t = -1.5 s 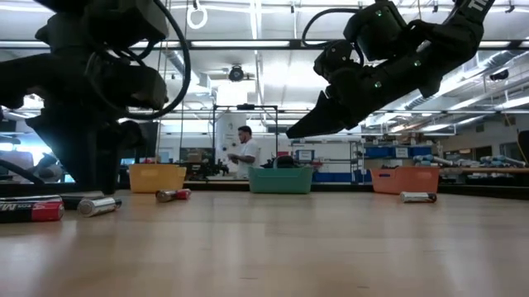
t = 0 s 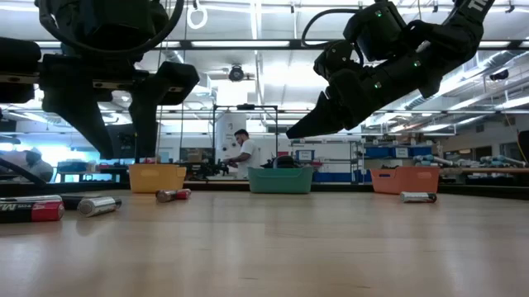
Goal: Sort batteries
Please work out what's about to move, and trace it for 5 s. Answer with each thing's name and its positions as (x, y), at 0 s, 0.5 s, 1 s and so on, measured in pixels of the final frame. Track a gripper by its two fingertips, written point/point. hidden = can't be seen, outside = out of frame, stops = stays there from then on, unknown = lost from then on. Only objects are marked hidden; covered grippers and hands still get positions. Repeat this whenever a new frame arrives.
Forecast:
slim silver battery: (30, 202) (30, 202) (30, 202) (30, 202) (30, 202) (27, 202) (59, 183) (117, 153) (156, 151) hidden hidden
robot's left gripper: (149, 151)/(110, 156) (17, 142)/outside (19, 186)/(27, 176) (36, 188)/(46, 184) (30, 211)/(45, 206) (8, 217)/(17, 216) outside (117, 123)/(118, 123) (159, 154)/(161, 154) (161, 186)/(162, 187) (163, 186)/(166, 188)

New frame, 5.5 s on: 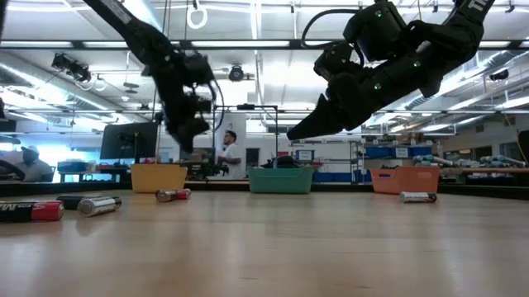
dark battery: hidden hidden hidden hidden hidden hidden hidden (423, 158) (384, 148) hidden hidden
robot's left gripper: (189, 150)/(191, 151) (217, 121)/(217, 121) (222, 120)/(222, 120) stops
robot's right gripper: (289, 137)/(289, 137) (310, 138)/(310, 138) (439, 135)/(437, 136) outside/(510, 175) outside/(521, 194) outside outside (392, 147)/(391, 147) (382, 152)/(385, 151) (393, 184)/(396, 183) (396, 186)/(401, 185)

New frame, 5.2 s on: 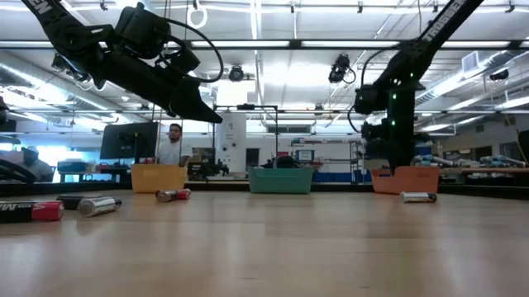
slim silver battery: hidden hidden hidden hidden hidden hidden hidden hidden hidden (507, 197) (457, 196)
robot's right gripper: (396, 176)/(400, 175) (444, 145)/(444, 145) outside outside outside outside outside outside outside (514, 178)/(514, 178) (472, 193)/(457, 191)

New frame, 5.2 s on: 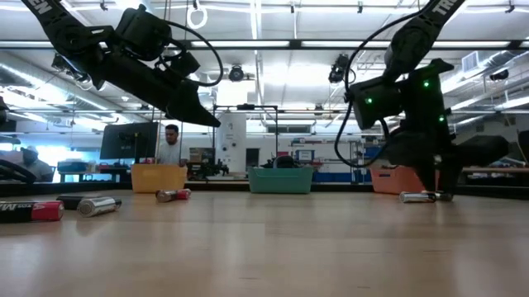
slim silver battery: (437, 196) (429, 196) (424, 196) (424, 196) (425, 197) (374, 138) (322, 78) (290, 41) (285, 37) stops
red and black battery: hidden hidden (412, 195) (403, 196) (402, 196) (414, 196) (427, 196) (440, 196) (455, 195) (472, 195) (490, 195)
robot's left gripper: (219, 125)/(219, 125) (219, 126)/(219, 126) (219, 126)/(219, 126) (219, 126)/(219, 126) (219, 126)/(219, 126) (223, 118)/(223, 118) (248, 59)/(247, 58) (266, 37)/(261, 22) (287, 36)/(282, 18) (297, 25)/(294, 15) (293, 20)/(292, 16)
robot's right gripper: (451, 197)/(435, 194) (460, 192)/(448, 188) (430, 185)/(437, 182) (417, 195)/(426, 193) (427, 202)/(433, 199) (419, 178)/(421, 177) (321, 85)/(322, 87) (286, 50)/(288, 53) (285, 40)/(286, 43) stops

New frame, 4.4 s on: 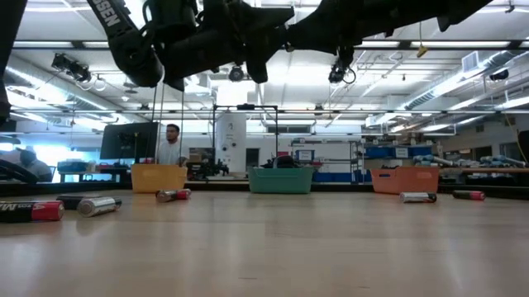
slim silver battery: (285, 37) (284, 35) (248, 72) (202, 118) (171, 153) hidden hidden hidden hidden hidden hidden
red and black battery: (469, 195) (487, 195) (491, 195) (493, 195) (493, 195) (496, 195) stops
robot's left gripper: (297, 26)/(293, 13) (295, 21)/(294, 16) (277, 19)/(276, 15) (222, 104)/(224, 102) (170, 162)/(172, 161) (161, 177)/(163, 177) (161, 179)/(165, 179) (167, 171)/(170, 172) (191, 136)/(191, 136) (164, 154)/(162, 154) (163, 181)/(155, 183)
robot's right gripper: (285, 39)/(286, 43) (284, 38)/(286, 42) (304, 44)/(310, 50) (319, 55)/(325, 59) (322, 62)/(328, 66) (322, 65)/(328, 68) (323, 66)/(329, 69) (323, 67)/(329, 70) stops

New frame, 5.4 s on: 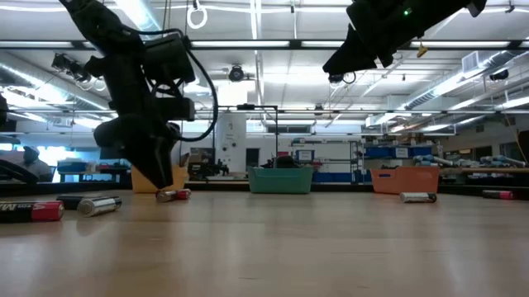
red and black battery: (174, 195) (174, 195) (174, 195) (174, 195) (177, 192) (199, 158) (234, 83) (249, 40) (249, 35) (248, 35) (256, 64)
robot's left gripper: (169, 184)/(161, 187) (167, 187)/(159, 189) (166, 199)/(159, 201) (163, 200)/(160, 201) (165, 194)/(163, 195) (178, 173)/(176, 174) (245, 79)/(244, 77) (249, 48)/(248, 45) (250, 45)/(249, 42) (250, 44)/(249, 42) (255, 72)/(255, 70)
robot's right gripper: (325, 71)/(330, 73) (325, 71)/(330, 73) (325, 71)/(330, 73) (325, 71)/(330, 73) (325, 71)/(330, 73) (325, 71)/(330, 73) (282, 52)/(286, 60) (257, 22)/(261, 33) (253, 22)/(255, 30) (254, 25)/(254, 28) (272, 28)/(276, 37)

